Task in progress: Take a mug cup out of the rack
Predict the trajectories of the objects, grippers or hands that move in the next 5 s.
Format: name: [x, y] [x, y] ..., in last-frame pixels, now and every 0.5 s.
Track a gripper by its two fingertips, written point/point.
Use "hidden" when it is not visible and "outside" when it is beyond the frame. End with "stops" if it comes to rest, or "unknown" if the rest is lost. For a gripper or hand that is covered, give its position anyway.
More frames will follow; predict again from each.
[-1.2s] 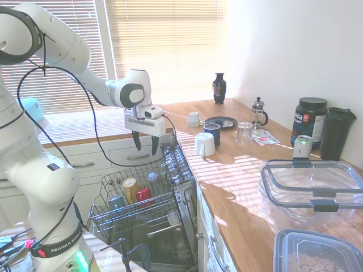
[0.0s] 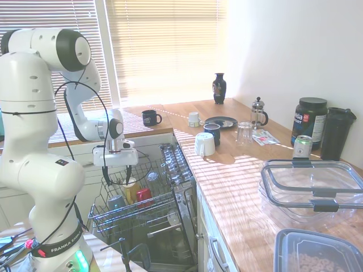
gray blue mug: [117, 206] [117, 206] [117, 206] [117, 206] [117, 206] [117, 205] [118, 202] [121, 181] [134, 150] [161, 127] [181, 129]
gripper: [127, 183]/[111, 184] [122, 198]/[105, 199] [124, 206]/[108, 209] [127, 210]/[111, 213] [124, 211]/[111, 213] [120, 210]/[114, 211] [118, 209]/[118, 210] [119, 194]/[119, 194] [130, 160]/[129, 161] [160, 132]/[160, 132] [179, 135]/[179, 135]

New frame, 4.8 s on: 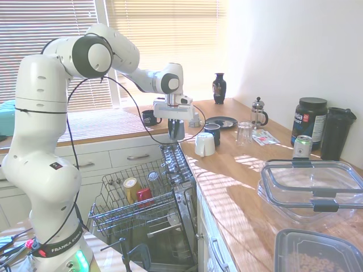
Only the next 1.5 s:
gray blue mug: [176, 129] [188, 129] [192, 132] [192, 133]
gripper: [174, 136]/[174, 136] [186, 137]/[185, 136] [190, 139]/[190, 139] [191, 139]/[190, 139]

